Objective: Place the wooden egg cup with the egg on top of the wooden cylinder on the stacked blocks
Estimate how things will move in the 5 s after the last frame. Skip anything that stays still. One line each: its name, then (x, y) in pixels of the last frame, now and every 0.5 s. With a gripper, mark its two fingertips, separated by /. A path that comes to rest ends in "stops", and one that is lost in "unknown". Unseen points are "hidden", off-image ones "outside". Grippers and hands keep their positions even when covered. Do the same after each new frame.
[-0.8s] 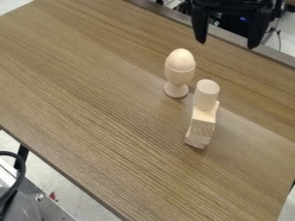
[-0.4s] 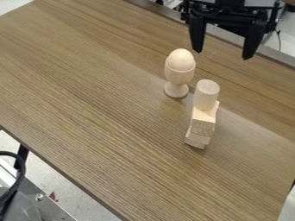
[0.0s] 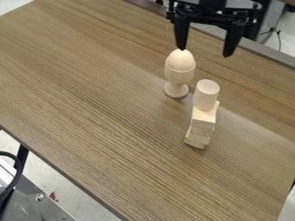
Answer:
wooden egg cup with egg: (179, 73) (179, 73) (178, 73) (176, 72) (170, 72) (173, 40) (185, 26) (202, 28) (215, 38) (216, 47) (215, 51)
black robot gripper: (182, 49)/(226, 57) (173, 53)/(213, 60) (165, 57)/(203, 64) (159, 61)/(195, 67) (154, 64)/(188, 69) (154, 34)/(193, 36) (165, 18)/(208, 20) (180, 19)/(227, 23) (192, 29)/(241, 35) (192, 38)/(242, 45) (192, 41)/(242, 50)

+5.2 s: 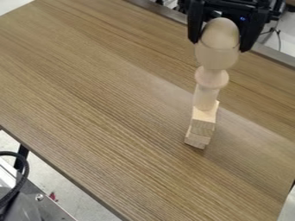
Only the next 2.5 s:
wooden egg cup with egg: (216, 53) (215, 59) (214, 62) (216, 60) (217, 60) (218, 62)
black robot gripper: (194, 43)/(243, 52) (194, 49)/(242, 59) (192, 51)/(240, 62) (194, 50)/(242, 60) (195, 50)/(243, 60) (197, 52)/(245, 62)

